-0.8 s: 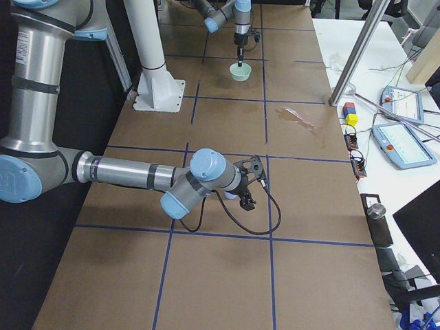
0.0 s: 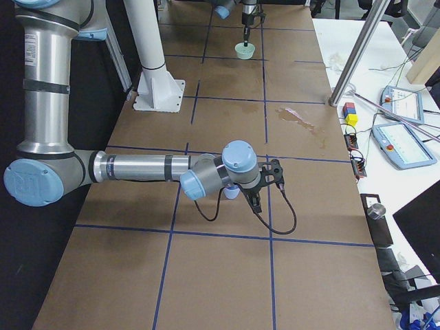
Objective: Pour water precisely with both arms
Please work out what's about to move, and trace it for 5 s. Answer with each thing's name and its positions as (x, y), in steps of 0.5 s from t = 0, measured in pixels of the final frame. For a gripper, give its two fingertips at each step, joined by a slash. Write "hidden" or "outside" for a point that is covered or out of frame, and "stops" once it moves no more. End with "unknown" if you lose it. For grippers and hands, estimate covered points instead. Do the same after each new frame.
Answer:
pale green bowl: (245, 51) (244, 45) (244, 40) stops
robot's left gripper: (245, 50)/(245, 50) (245, 43)/(245, 43) (245, 37)/(245, 37) (244, 36)/(244, 36) (243, 36)/(243, 37) (248, 28)/(245, 32) (253, 9)/(251, 13) outside/(249, 4) outside/(246, 1) outside/(243, 2) outside/(243, 2)
robot's right gripper: (253, 184)/(258, 207) (248, 192)/(254, 214) (241, 189)/(248, 212) (239, 185)/(246, 207) (238, 183)/(245, 205) (238, 181)/(245, 204) (236, 184)/(241, 207) (230, 194)/(233, 218) (218, 196)/(221, 221) (216, 201)/(219, 225) (216, 206)/(218, 230)

